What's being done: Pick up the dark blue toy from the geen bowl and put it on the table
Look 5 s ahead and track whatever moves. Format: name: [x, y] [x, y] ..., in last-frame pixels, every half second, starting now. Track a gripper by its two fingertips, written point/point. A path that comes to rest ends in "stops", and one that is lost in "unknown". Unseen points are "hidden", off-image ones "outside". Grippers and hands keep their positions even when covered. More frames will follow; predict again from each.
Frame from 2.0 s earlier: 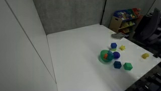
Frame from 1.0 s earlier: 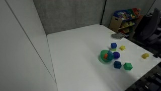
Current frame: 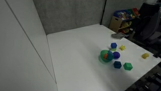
dark teal toy: [110, 57] [110, 57] [110, 57] [110, 57] [110, 57] [110, 57] [110, 57] [110, 56] [112, 51] [114, 45] [116, 41]
gripper: [137, 31]/[131, 34] [127, 38]/[120, 40] [124, 45]/[117, 47] [123, 46]/[117, 49] [121, 51]/[114, 53] [117, 54]/[109, 55] [114, 55]/[107, 57] [112, 57]/[107, 58] [109, 53]/[108, 53] [112, 45]/[111, 45] [117, 38]/[116, 38]

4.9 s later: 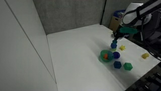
dark teal toy: [115, 41] [117, 39] [120, 39] [127, 44] [130, 50] [128, 51] [127, 53] stops
gripper: [116, 40]/[115, 40] [117, 37]/[116, 37] [122, 38]/[120, 38] [128, 43]/[127, 43] [131, 49]/[129, 49] [129, 50]/[128, 50] [130, 49]/[125, 50] [129, 48]/[122, 49] [127, 43]/[119, 44] [128, 39]/[121, 40] [139, 29]/[130, 30]

